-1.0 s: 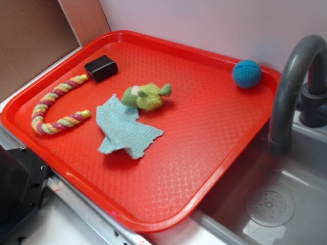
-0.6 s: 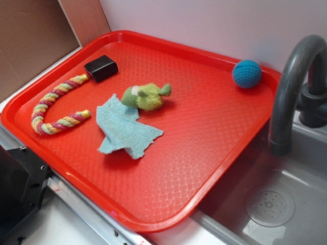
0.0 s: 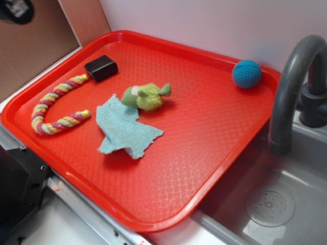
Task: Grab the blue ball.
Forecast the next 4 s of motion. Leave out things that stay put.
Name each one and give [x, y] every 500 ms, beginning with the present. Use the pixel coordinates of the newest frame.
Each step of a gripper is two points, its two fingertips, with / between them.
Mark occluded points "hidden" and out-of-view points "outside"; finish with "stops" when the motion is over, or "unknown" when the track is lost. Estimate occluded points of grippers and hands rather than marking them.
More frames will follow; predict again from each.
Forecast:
blue ball: [247, 74] [247, 74] [247, 74] [247, 74] [247, 74] [246, 74] [243, 74] [240, 74] [212, 63]
black robot gripper: [0, 18]/[7, 21] [50, 35]/[74, 39] [102, 47]/[130, 54] [153, 59]/[185, 68] [188, 65]/[220, 77] [214, 70]/[244, 82] [219, 73]/[244, 84] [224, 77]/[244, 86] [202, 67]/[219, 76]

